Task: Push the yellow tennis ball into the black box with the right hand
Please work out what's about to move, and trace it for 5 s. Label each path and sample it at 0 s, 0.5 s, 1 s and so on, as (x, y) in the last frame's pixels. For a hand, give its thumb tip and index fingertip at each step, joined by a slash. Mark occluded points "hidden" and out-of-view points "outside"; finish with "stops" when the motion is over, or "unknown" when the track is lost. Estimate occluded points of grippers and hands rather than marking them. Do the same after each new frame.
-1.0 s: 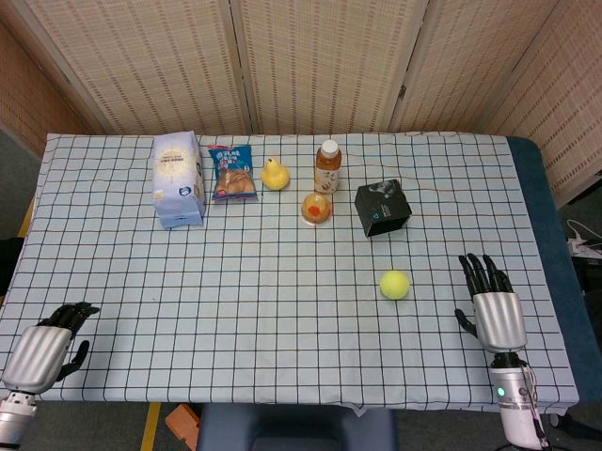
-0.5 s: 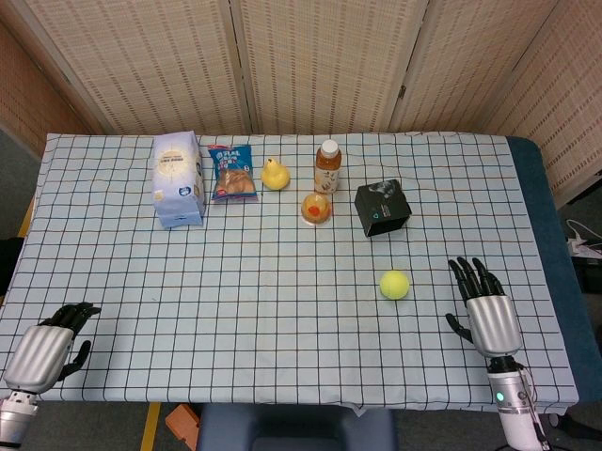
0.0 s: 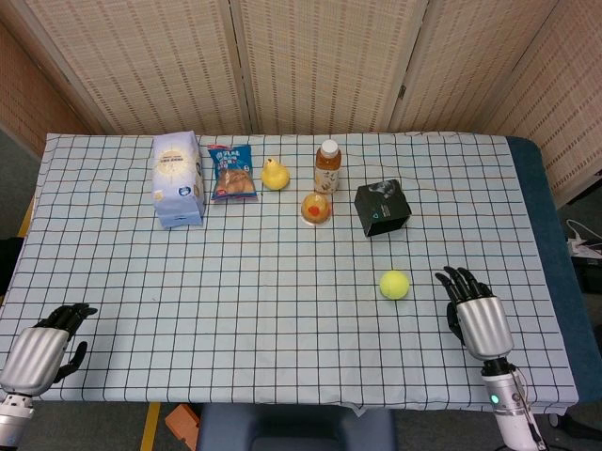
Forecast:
yellow tennis ball: (394, 285) (394, 285) (394, 285) (394, 284) (394, 282) (393, 274) (395, 266) (396, 257) (397, 249) (395, 244) (393, 241)
right robot hand: (451, 304)/(436, 274) (430, 306)/(428, 301) (417, 309)/(415, 303) (407, 305)/(404, 300) (400, 299)/(397, 293) (395, 289)/(393, 283) (395, 281)/(393, 275) (398, 274)/(396, 268) (402, 267)/(400, 261) (403, 260)/(401, 254) (403, 255)/(401, 249)

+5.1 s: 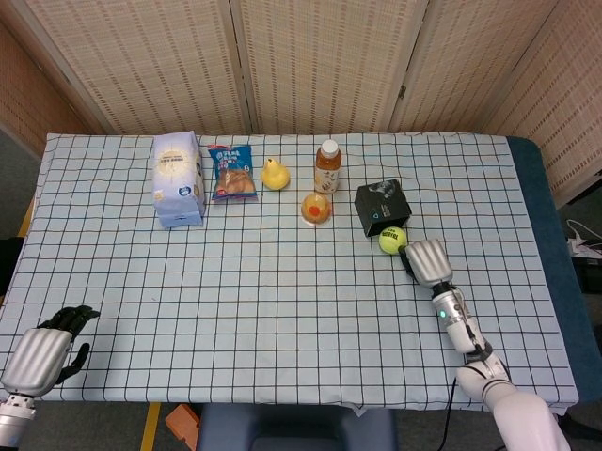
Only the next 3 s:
yellow tennis ball: (392, 241) (392, 239) (388, 232) (385, 222) hidden hidden hidden
right robot hand: (403, 255)/(401, 248) (399, 259)/(396, 248) (395, 266)/(389, 240) (393, 268)/(385, 222) (392, 269)/(387, 219) (401, 275)/(399, 228) (439, 298)/(440, 246)

